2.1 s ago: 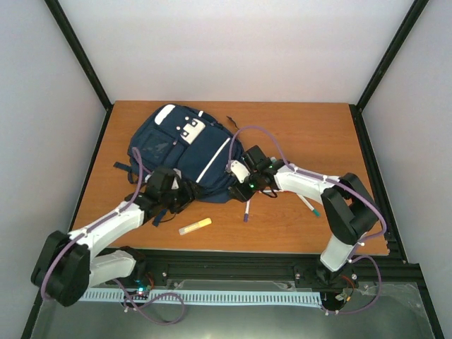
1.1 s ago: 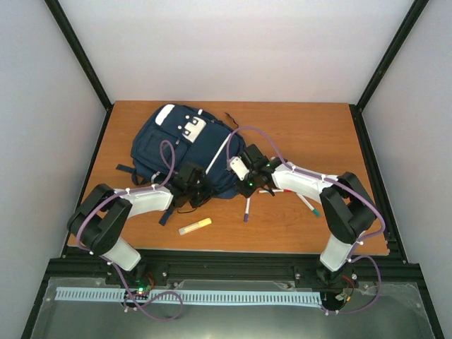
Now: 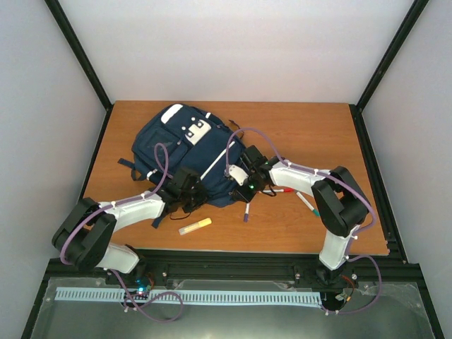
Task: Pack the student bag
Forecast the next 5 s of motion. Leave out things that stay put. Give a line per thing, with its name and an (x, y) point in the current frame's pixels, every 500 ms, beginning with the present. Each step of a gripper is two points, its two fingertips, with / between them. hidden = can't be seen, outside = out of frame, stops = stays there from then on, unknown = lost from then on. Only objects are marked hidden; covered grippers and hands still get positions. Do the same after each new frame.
navy blue backpack: (189, 154) (189, 155) (189, 155) (188, 156) (191, 157) (202, 157) stops
robot's left gripper: (207, 197)/(207, 197) (206, 196)/(206, 195) (197, 201)/(197, 201) (188, 199)/(188, 198) (173, 202)/(173, 202) (158, 188)/(170, 179) (178, 201)/(186, 191) (187, 200)/(190, 197) (185, 194)/(186, 194) (182, 192)/(182, 192) (182, 192)/(182, 192)
robot's right gripper: (234, 199)/(235, 197) (236, 198)/(236, 197) (240, 194)/(241, 194) (246, 184)/(246, 183) (232, 205)/(232, 205) (216, 209)/(216, 208) (214, 207)/(215, 206) (215, 207)/(216, 207) (233, 195)/(234, 195) (250, 179)/(250, 178) (250, 171)/(251, 170)

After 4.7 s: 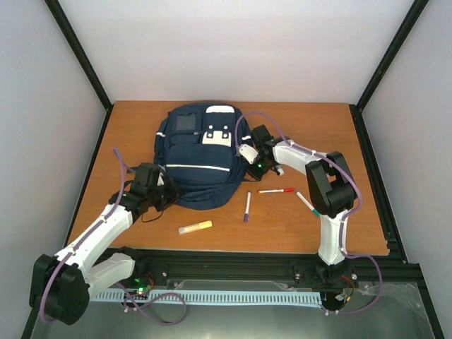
navy blue backpack: (202, 155) (202, 155) (203, 156) (204, 156) (204, 156) (207, 155) (213, 152) stops
robot's left gripper: (182, 192)/(182, 192) (182, 193)/(182, 193) (174, 195)/(193, 184) (162, 169)/(186, 162) (149, 193)/(170, 179) (180, 191)/(196, 181) (190, 195)/(206, 188) (181, 177)/(201, 174) (199, 154)/(214, 158) (216, 170)/(228, 180) (214, 171)/(223, 182)
robot's right gripper: (250, 174)/(250, 173) (249, 170)/(251, 168) (249, 162)/(257, 153) (261, 165)/(282, 147) (273, 184)/(287, 172) (285, 176)/(297, 168) (279, 166)/(290, 159) (282, 169)/(288, 166) (288, 159)/(292, 158) (282, 169)/(285, 167) (279, 170)/(282, 168)

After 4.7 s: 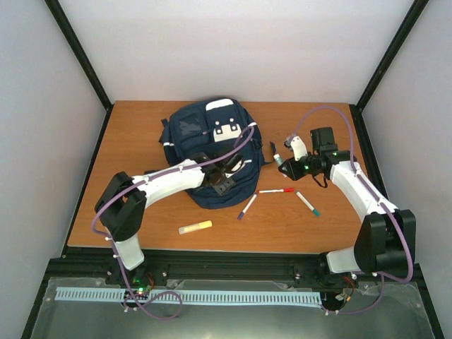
white and green glue stick: (281, 165) (281, 165) (281, 165) (275, 167) (251, 179) hidden hidden (213, 143) (209, 147) stops
robot's left gripper: (216, 174)/(226, 185) (215, 171)/(224, 184) (219, 171)/(221, 174) (217, 156)/(218, 157) (213, 141)/(213, 141) (207, 138)/(207, 138) (206, 137)/(206, 137) (204, 136)/(204, 136) stops
robot's right gripper: (280, 169)/(283, 167) (279, 170)/(282, 168) (279, 169)/(282, 168) (279, 168)/(283, 166) (252, 183)/(253, 178) (235, 176)/(234, 171) (222, 158)/(221, 154) (223, 159)/(221, 146) (255, 175)/(259, 161) (287, 183)/(294, 176) (304, 202)/(311, 196)

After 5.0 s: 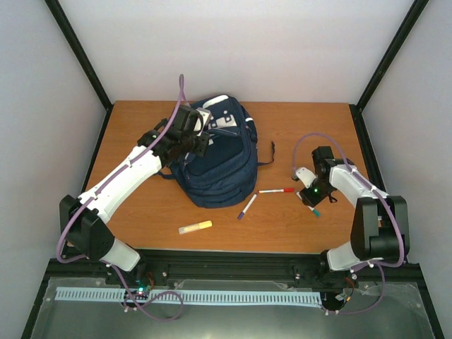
green-capped marker: (308, 204) (308, 204) (308, 203) (289, 186) hidden (219, 169) (213, 157) (208, 150) stops
robot's right gripper: (305, 203)/(311, 198) (306, 208)/(311, 204) (307, 205)/(309, 204) (288, 187)/(289, 185) (239, 174)/(239, 171) (219, 170)/(218, 168) (215, 159)/(213, 157) (218, 160)/(216, 153) (235, 177)/(236, 167) (277, 187)/(282, 180) (279, 196)/(283, 190)

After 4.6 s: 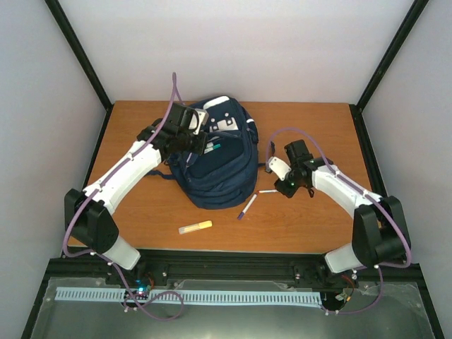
red-capped marker: (275, 191) (278, 191) (282, 192) (287, 196) (293, 207) (290, 202) hidden hidden (220, 165) (216, 159) (211, 152)
robot's right gripper: (277, 189)/(282, 183) (279, 194)/(283, 188) (279, 192)/(281, 188) (290, 198)/(291, 197) (296, 214)/(299, 210) (295, 211)/(296, 209) (270, 190)/(271, 188) (242, 180)/(241, 178) (222, 167)/(221, 166) (221, 154)/(219, 149) (223, 156)/(222, 149)

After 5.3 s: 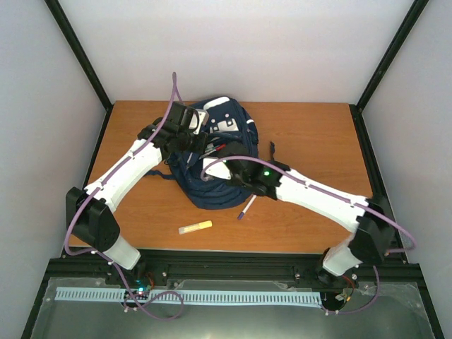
purple-capped marker: (247, 206) (247, 206) (247, 206) hidden (249, 216) (260, 211) (271, 205) hidden hidden hidden (220, 162)
robot's right gripper: (228, 166)/(228, 156) (249, 203)/(250, 193) (241, 215)/(243, 203) (237, 224)/(237, 213) (243, 223)/(242, 216) (264, 212)/(265, 210) (274, 207)/(277, 203) (278, 205)/(280, 203) (254, 183)/(254, 180) (229, 169)/(228, 166) (218, 160)/(217, 157)

